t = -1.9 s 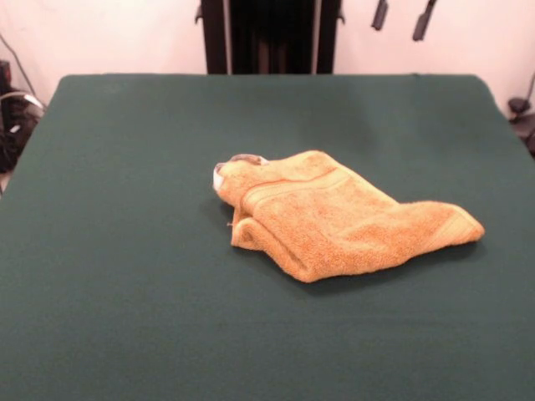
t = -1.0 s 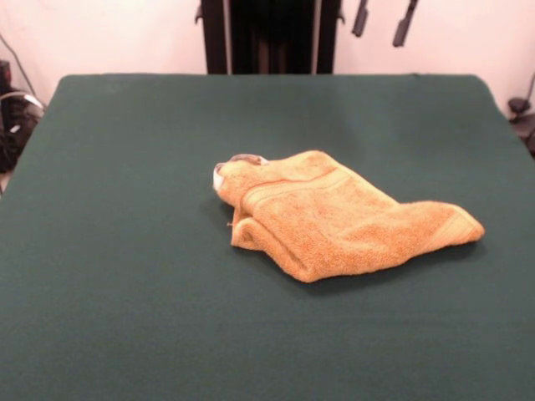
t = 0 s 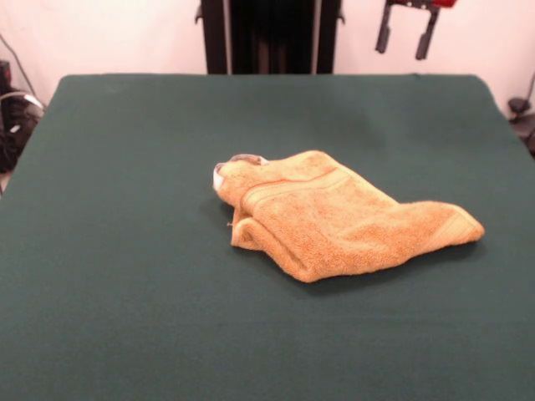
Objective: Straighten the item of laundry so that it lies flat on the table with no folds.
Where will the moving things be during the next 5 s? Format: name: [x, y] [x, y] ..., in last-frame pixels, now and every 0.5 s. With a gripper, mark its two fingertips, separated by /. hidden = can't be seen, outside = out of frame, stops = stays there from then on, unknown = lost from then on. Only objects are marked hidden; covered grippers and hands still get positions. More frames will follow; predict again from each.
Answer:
gripper: [417, 57]/[388, 52] [410, 58]/[381, 53] [407, 56]/[379, 51] [402, 55]/[374, 51] [398, 65]/[370, 63] [398, 77]/[369, 76] [394, 88]/[363, 88] [395, 94]/[362, 93] [395, 101]/[363, 101] [382, 108]/[351, 108] [366, 114]/[335, 114]

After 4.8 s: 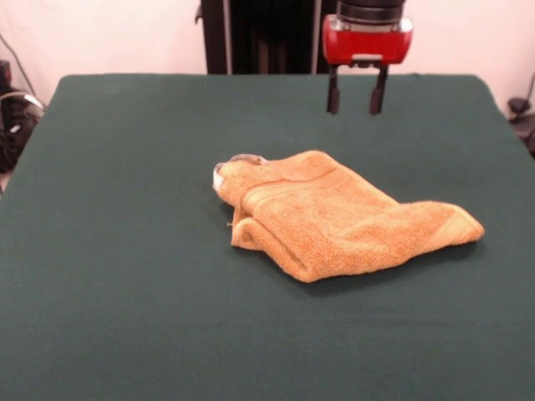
gripper: [371, 112]/[340, 111] [365, 118]/[333, 117] [364, 140]/[332, 140] [374, 167]/[344, 167] [404, 197]/[376, 199] [404, 199]/[376, 200] [393, 201]/[393, 201] stops

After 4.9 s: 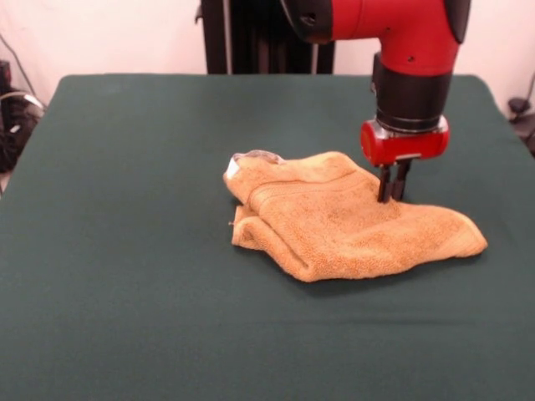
gripper: [394, 199]/[394, 199] [394, 199]/[394, 199] [394, 199]/[394, 199] [395, 195]/[395, 195] [413, 186]/[413, 186] [456, 163]/[456, 163] [463, 151]/[463, 151] [454, 156]/[425, 157] [446, 158]/[417, 159] [448, 154]/[418, 155] [441, 154]/[412, 156]

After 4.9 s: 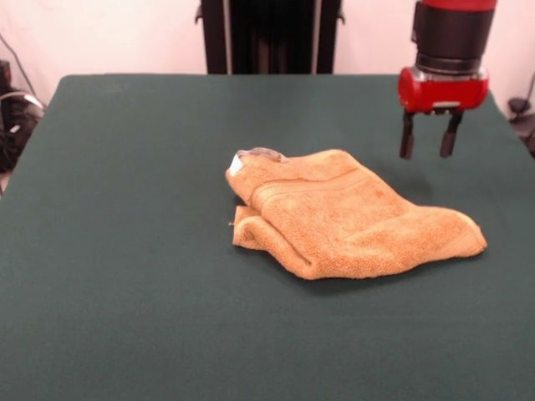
gripper: [444, 154]/[415, 155] [420, 158]/[391, 159] [401, 160]/[372, 161] [393, 163]/[365, 164] [377, 171]/[349, 172] [375, 179]/[347, 180] [375, 181]/[348, 182] [365, 185]/[365, 185] stops

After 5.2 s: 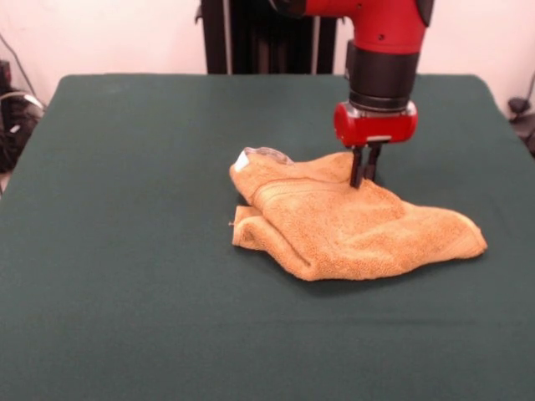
orange towel: [345, 218] [345, 218] [345, 218] [351, 215] [362, 204] [364, 197] [368, 189] [372, 182] [372, 180] [372, 180] [376, 176]
gripper: [365, 184]/[365, 184] [365, 184]/[365, 184] [366, 183]/[366, 183] [381, 177]/[381, 177] [399, 168]/[399, 168] [404, 159]/[404, 159] [412, 150]/[412, 150] [428, 140]/[428, 140] [427, 137]/[427, 137] [427, 136]/[427, 136] [433, 132]/[433, 132]

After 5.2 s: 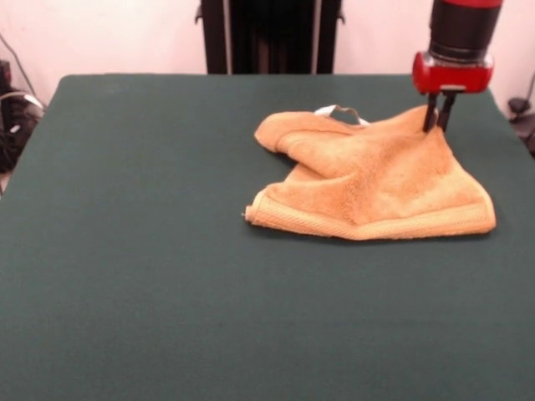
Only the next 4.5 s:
orange towel: [378, 175] [383, 172] [389, 166] [396, 162] stops
gripper: [438, 131]/[438, 131] [442, 128]/[442, 128] [452, 124]/[452, 124] [466, 116]/[466, 116] [473, 111]/[473, 111] [470, 108]/[470, 108] [469, 106]/[469, 106] [487, 109]/[458, 107] [484, 108]/[456, 106] [477, 108]/[449, 105]

